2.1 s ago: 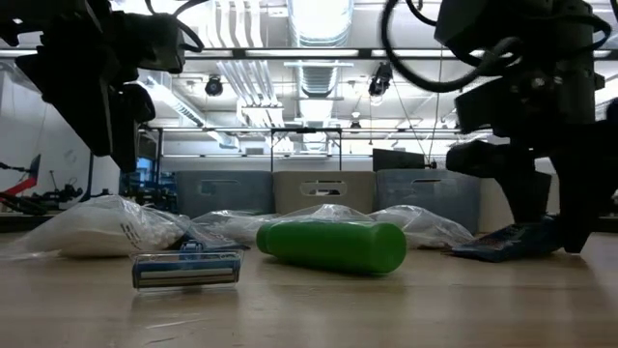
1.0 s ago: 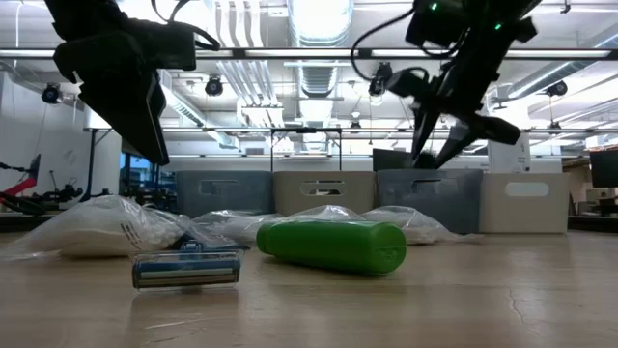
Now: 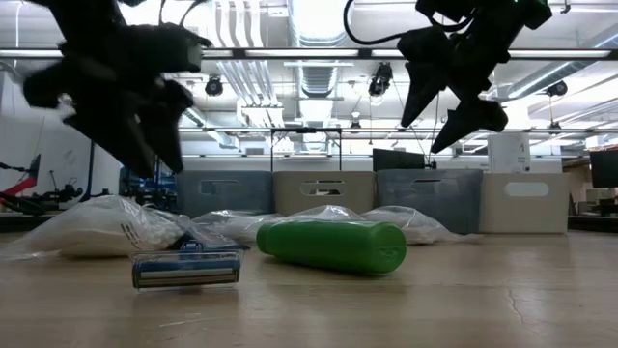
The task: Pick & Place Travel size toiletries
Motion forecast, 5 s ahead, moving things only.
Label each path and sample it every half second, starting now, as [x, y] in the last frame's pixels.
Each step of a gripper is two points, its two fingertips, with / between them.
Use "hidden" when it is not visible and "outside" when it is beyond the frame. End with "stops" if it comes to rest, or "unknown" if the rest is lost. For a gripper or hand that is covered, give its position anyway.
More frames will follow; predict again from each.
dark blue sachet: [198, 240] [195, 239] [191, 238] [166, 186] [180, 93] [184, 147] [189, 202] [190, 235] [188, 236] stops
white plastic vanity pack: [232, 227] [231, 227] [230, 227] [207, 210] [169, 169] [172, 178] [176, 188] [182, 197] [191, 205] [201, 214] [205, 217]
white plastic vanity pack: [99, 229] [94, 229] [89, 229] [92, 230] [85, 231] stops
robot's left gripper: [182, 169]/[155, 176] [179, 212]/[150, 216] [173, 243]/[149, 249] [153, 191]/[136, 189] [143, 114]/[131, 88] [132, 107]/[124, 78] [138, 162]/[133, 140] [156, 189]/[134, 174] [215, 199]/[201, 193] [161, 190]/[141, 186] [161, 223]/[131, 222]
robot's right gripper: [405, 126]/[433, 150] [405, 125]/[434, 152] [407, 127]/[433, 151] [408, 128]/[433, 150] [405, 122]/[436, 151] [406, 123]/[435, 151] [406, 124]/[435, 151] [405, 123]/[437, 152] [408, 126]/[437, 152] [413, 132]/[444, 158] [416, 136]/[446, 160]

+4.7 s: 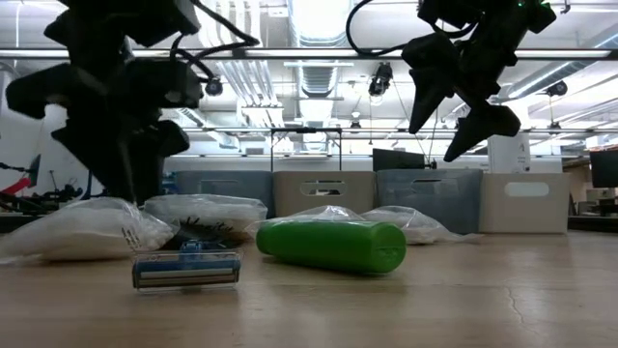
dark blue sachet: [185, 238] [185, 238] [185, 238] [191, 237] [205, 183] [218, 129] [232, 74] [307, 81] [338, 92] [346, 93] [350, 97]
white plastic vanity pack: [205, 217] [205, 217] [210, 218] [223, 219] [217, 222] [211, 225] [205, 228] stops
robot's left gripper: [156, 205]/[132, 203] [154, 242]/[122, 245] [151, 234]/[131, 235] [172, 227]/[140, 229] [160, 230]/[142, 231] [151, 138]/[139, 129] [205, 88]/[200, 77] [282, 92]/[280, 87] [321, 104]/[320, 100] stops
robot's right gripper: [413, 133]/[446, 159] [417, 138]/[447, 161] [415, 137]/[448, 162] [418, 141]/[448, 163] [418, 142]/[450, 165] [386, 107]/[415, 145] [361, 56]/[382, 103] [356, 49]/[378, 98] [360, 66]/[377, 101] [367, 69]/[383, 102] [373, 83]/[376, 88]

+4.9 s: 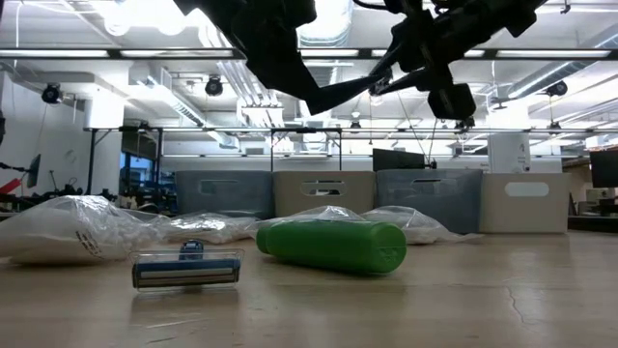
dark blue sachet: [348, 92] [359, 118] [424, 143] [439, 172] hidden hidden hidden hidden hidden hidden hidden
white plastic vanity pack: [205, 228] [205, 228] [205, 228] [205, 228] [205, 228] [205, 228] [205, 228] [205, 228] [207, 228] [202, 224] [209, 203]
robot's left gripper: [320, 102]/[320, 97] [314, 111]/[316, 101] [250, 119]/[252, 113] [243, 117]/[247, 114] [200, 145]/[195, 138] [138, 211]/[142, 205] [143, 218]/[159, 205] [157, 234]/[172, 220] [173, 232]/[182, 220] [163, 232]/[166, 224] [175, 195]/[175, 194]
robot's right gripper: [372, 79]/[378, 91] [383, 100]/[383, 100] [435, 115]/[435, 115] [443, 162]/[443, 161] [416, 152]/[434, 153] [400, 127]/[427, 133] [414, 146]/[442, 151] [413, 146]/[441, 151] [412, 146]/[442, 151] [415, 146]/[440, 151] [405, 140]/[427, 149]

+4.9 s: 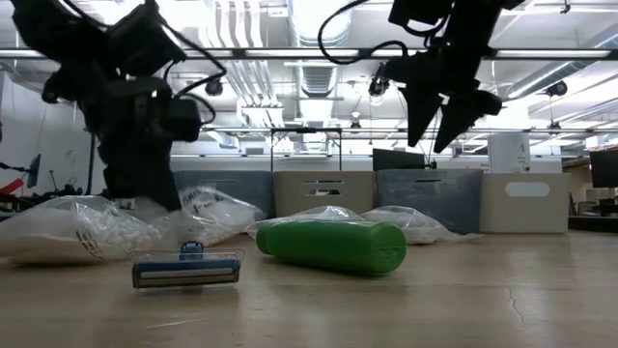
white plastic vanity pack: [201, 215] [242, 157] [283, 99] [304, 117] [322, 145] [326, 174] [323, 191] [323, 196] [323, 198] hidden hidden
robot's left gripper: [177, 207]/[177, 206] [209, 106]/[209, 106] [263, 89]/[263, 89] [293, 98]/[293, 98] [309, 124]/[309, 124] [308, 163]/[308, 163] [313, 175]/[312, 177] [309, 161]/[306, 170] [309, 154]/[307, 163] [279, 103]/[277, 104] [206, 115]/[192, 105]
robot's right gripper: [413, 145]/[435, 151] [360, 99]/[374, 120] [346, 68]/[356, 90] [355, 57]/[367, 80] [396, 41]/[407, 58] [407, 58]/[420, 76] [409, 66]/[425, 86] [408, 66]/[425, 86] [409, 67]/[425, 86] [413, 71]/[429, 89] [412, 66]/[431, 89]

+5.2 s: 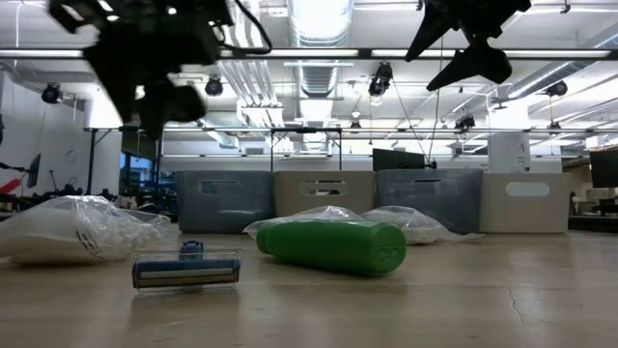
white plastic vanity pack: [73, 232] [73, 232] [74, 232] [81, 231] [102, 224] [104, 196] [238, 69] [285, 55] [317, 77] [322, 123] [325, 165]
robot's left gripper: [155, 141]/[132, 123] [113, 188]/[76, 169] [153, 204]/[119, 188] [149, 248]/[122, 237] [156, 209]/[155, 208] [150, 175]/[149, 175] [254, 31]/[254, 31] [293, 36]/[293, 36] [324, 55]/[324, 55] [321, 76]/[321, 76] [330, 153]/[330, 153]
robot's right gripper: [408, 62]/[428, 89] [406, 59]/[429, 90] [407, 62]/[432, 94] [414, 70]/[435, 96] [418, 75]/[436, 96] [418, 75]/[434, 95] [389, 50]/[406, 80] [348, 22]/[362, 63] [342, 35]/[357, 74] [363, 43]/[379, 75] [399, 47]/[414, 72]

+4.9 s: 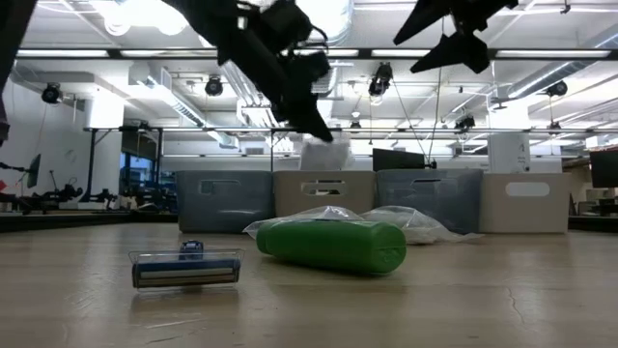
white plastic vanity pack: [325, 160] [325, 185] [325, 204] stops
robot's left gripper: [329, 140]/[329, 140] [326, 174]/[329, 175] [307, 123]/[313, 118] [303, 93]/[304, 80] [331, 100]/[331, 92] [333, 165]/[335, 167] [287, 199]/[314, 185] [275, 223]/[313, 207] [286, 245]/[324, 229] [308, 235]/[315, 233] [317, 187]/[317, 187]
robot's right gripper: [396, 45]/[411, 71] [397, 56]/[415, 83] [395, 58]/[417, 88] [408, 82]/[438, 113] [481, 100]/[519, 127] [485, 94]/[514, 117] [489, 94]/[509, 114] [493, 95]/[508, 112] [496, 101]/[510, 116] [498, 113]/[519, 130] [479, 91]/[501, 118]

